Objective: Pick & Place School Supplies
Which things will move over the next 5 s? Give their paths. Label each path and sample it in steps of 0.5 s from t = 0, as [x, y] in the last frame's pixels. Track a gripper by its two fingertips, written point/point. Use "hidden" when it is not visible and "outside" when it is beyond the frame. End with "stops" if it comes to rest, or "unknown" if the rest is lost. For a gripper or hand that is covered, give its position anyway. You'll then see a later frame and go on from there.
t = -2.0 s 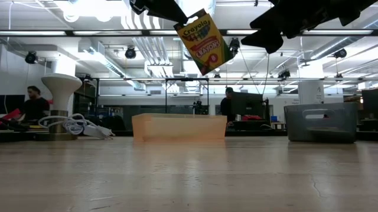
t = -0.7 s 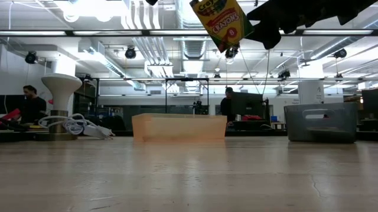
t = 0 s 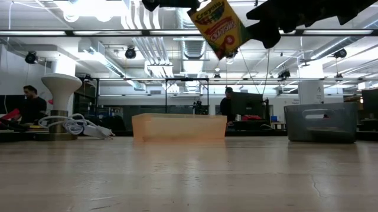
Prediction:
robot's left gripper: [193, 1]/[193, 1] [192, 4]/[192, 4] [191, 5]/[191, 5] [191, 6]/[191, 6] [190, 6]/[190, 6] [191, 6]/[191, 6] [190, 6]/[191, 6] [190, 7]/[191, 6] [190, 7]/[192, 5] [189, 8]/[193, 4] [187, 10]/[193, 4]
robot's right gripper: [247, 17]/[239, 34] [239, 28]/[232, 44] [220, 42]/[215, 53] [223, 26]/[218, 38] [230, 22]/[224, 32] [227, 26]/[226, 29] stops

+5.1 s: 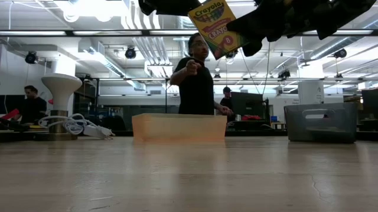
yellow Crayola crayon box: [217, 27] [217, 27] [218, 28] [227, 32] [252, 42] [276, 53] [297, 67] [311, 86] [318, 101] [319, 110] [319, 119]
robot's left gripper: [187, 10]/[193, 4] [187, 6]/outside [166, 0]/outside [133, 25]/[136, 17] [127, 51]/[130, 46] [126, 55]/[129, 51] [128, 53]/[131, 49] stops
robot's right gripper: [227, 27]/[226, 29] [227, 27]/[226, 29] [228, 28]/[226, 30] [232, 28]/[232, 30] [261, 24]/[261, 26] [292, 48]/[293, 50] [301, 64]/[303, 65] [313, 83]/[316, 83] [318, 103]/[320, 104] [321, 111]/[329, 114] [316, 107]/[329, 113]

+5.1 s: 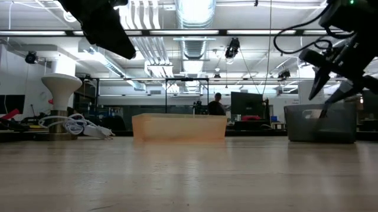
robot's left gripper: [129, 52]/[131, 48] [129, 52]/[132, 48] [129, 52]/[132, 48] [136, 39]/[139, 33] [146, 25]/[148, 16] outside outside [97, 5]/outside outside [87, 0]/outside [81, 13]/[64, 8]
robot's right gripper: [312, 103]/[326, 109] [304, 83]/[316, 89] [272, 49]/[279, 59] outside/[262, 10] outside outside outside outside outside/[239, 2] outside/[252, 2] outside/[265, 6]

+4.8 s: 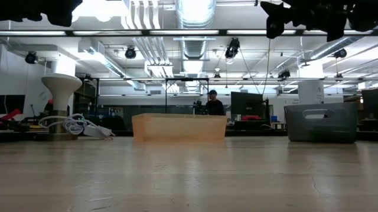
robot's left gripper: [83, 3]/outside [80, 30]/[63, 26] [82, 34]/[65, 30] [83, 49]/[66, 47] [84, 59]/[66, 59] [84, 63]/[66, 62] [84, 62]/[67, 60] stops
robot's right gripper: outside/[261, 3] [283, 4]/[272, 14] [296, 15]/[285, 25] [292, 31]/[281, 42] [291, 43]/[280, 53] [292, 58]/[281, 67] stops

